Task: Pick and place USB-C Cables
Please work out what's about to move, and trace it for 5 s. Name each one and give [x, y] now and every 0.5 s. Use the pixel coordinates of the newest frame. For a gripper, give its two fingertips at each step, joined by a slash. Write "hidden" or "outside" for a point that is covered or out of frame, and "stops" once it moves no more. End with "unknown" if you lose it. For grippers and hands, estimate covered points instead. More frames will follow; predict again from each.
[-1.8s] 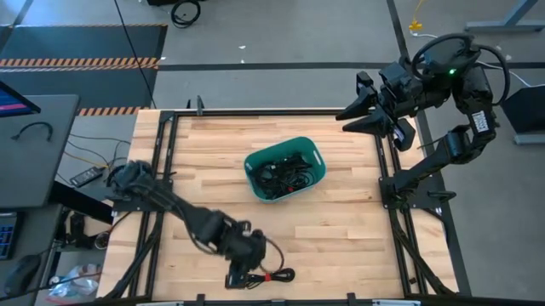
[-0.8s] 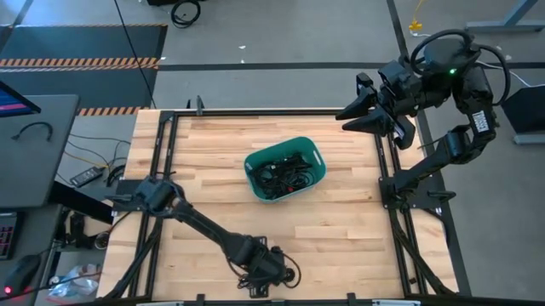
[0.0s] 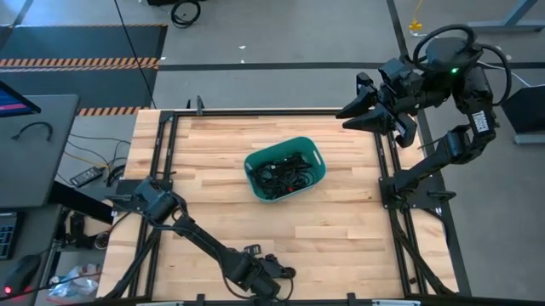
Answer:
black USB-C cable with red tie: [270, 277] [278, 274] [307, 207] [296, 179] [289, 166] stops
robot's left gripper: [263, 273]/[264, 283] [270, 274]/[270, 276] [295, 208]/[296, 211] [286, 151]/[287, 152] [288, 157]/[289, 158] [287, 165]/[287, 167] [287, 170]/[287, 172] [286, 167]/[289, 175] [286, 159]/[290, 169] [263, 146]/[271, 157] [244, 167]/[253, 178]
robot's right gripper: [344, 126]/[337, 117] [344, 126]/[337, 117] [344, 126]/[337, 117] [344, 127]/[337, 118] [344, 127]/[337, 118] [346, 132]/[339, 123] [348, 134]/[340, 125] [348, 134]/[340, 125] [347, 138]/[340, 128] [332, 129]/[334, 121] [312, 132]/[316, 125]

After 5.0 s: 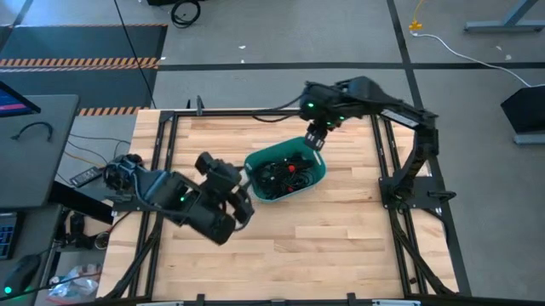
black USB-C cable with red tie: [288, 169] [288, 169] [288, 169] [301, 190] [285, 181] [275, 182] [265, 183] [272, 204] [281, 211] [287, 210] [286, 207]
green plastic basket of cables: [285, 169] [285, 169] [285, 169] [299, 193] [283, 181] [273, 182] [262, 183] [270, 202] [278, 209] [283, 209] [282, 206]
robot's left gripper: [244, 167]/[253, 178] [242, 179]/[250, 192] [242, 179]/[250, 192] [242, 179]/[250, 192] [242, 179]/[250, 192] [243, 179]/[250, 192] [242, 197]/[245, 211] [238, 206]/[241, 222] stops
robot's right gripper: [312, 132]/[316, 125] [316, 140]/[321, 134] [314, 157]/[318, 152] [317, 168]/[317, 168] [303, 161]/[303, 161] [304, 159]/[304, 159] [297, 180]/[297, 180] [306, 201]/[306, 201] [317, 213]/[317, 213] [319, 203]/[319, 203] [315, 208]/[315, 208]

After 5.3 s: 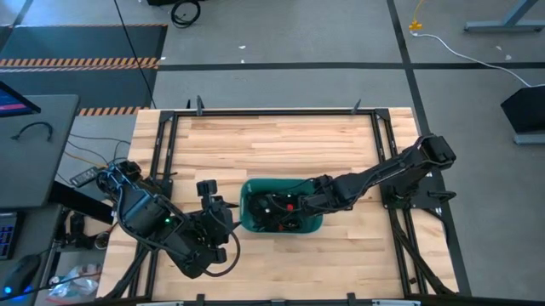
robot's left gripper: [238, 206]/[241, 222] [239, 205]/[241, 221] [239, 205]/[241, 220] [239, 205]/[241, 220] [239, 205]/[241, 221] [239, 205]/[241, 221] [240, 203]/[242, 219] [240, 203]/[242, 219] [240, 204]/[242, 219] [240, 202]/[243, 217] [244, 193]/[248, 208]
robot's right gripper: [317, 208]/[317, 208] [319, 207]/[319, 207] [320, 208]/[320, 208] [315, 197]/[315, 197] [315, 200]/[315, 200] [314, 198]/[314, 198] [311, 199]/[312, 199] [310, 199]/[313, 198] [305, 194]/[315, 193] [305, 173]/[310, 172] [302, 162]/[302, 162]

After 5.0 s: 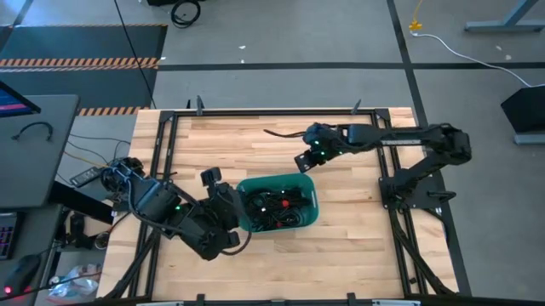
robot's left gripper: [244, 193]/[248, 208] [248, 186]/[253, 200] [248, 185]/[253, 200] [248, 184]/[252, 198] [246, 178]/[250, 192] [227, 164]/[232, 178] [193, 161]/[194, 162] [188, 174]/[188, 174] [191, 190]/[191, 190] [174, 160]/[174, 160] [174, 153]/[174, 153]
robot's right gripper: [302, 162]/[302, 162] [301, 174]/[301, 174] [301, 175]/[301, 175] [310, 151]/[310, 151] [334, 133]/[334, 133] [349, 125]/[349, 125] [380, 114]/[380, 114] [413, 122]/[412, 121] [410, 130]/[409, 129] [401, 138]/[401, 137] [376, 156]/[375, 155]

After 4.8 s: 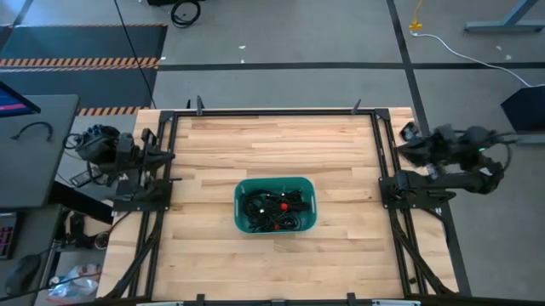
robot's left gripper: [175, 156]/[175, 156] [171, 145]/[171, 145] [181, 184]/[181, 184] [176, 195]/[175, 196] [145, 217]/[142, 219] [173, 234]/[171, 235] [198, 216]/[196, 220] [208, 200]/[206, 205] stops
robot's right gripper: [400, 148]/[399, 146] [363, 164]/[362, 163] [369, 164]/[368, 162] [370, 165]/[369, 164] [371, 168]/[370, 166] [372, 166]/[371, 164] [373, 166]/[372, 164] [356, 165]/[355, 163] [349, 172]/[349, 170] [343, 179]/[342, 178] [340, 181]/[339, 180]

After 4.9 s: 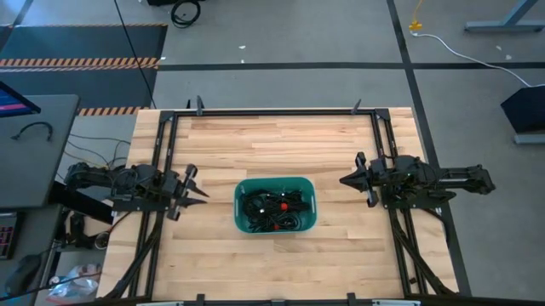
robot's left gripper: [209, 198]/[207, 204] [209, 195]/[207, 201] [209, 195]/[207, 201] [210, 181]/[209, 187] [209, 180]/[208, 185] [210, 180]/[209, 185] stops
robot's right gripper: [340, 181]/[339, 179] [340, 181]/[339, 180] [341, 178]/[341, 176] [343, 161]/[343, 160] [343, 161]/[343, 160] [341, 164]/[341, 163] stops

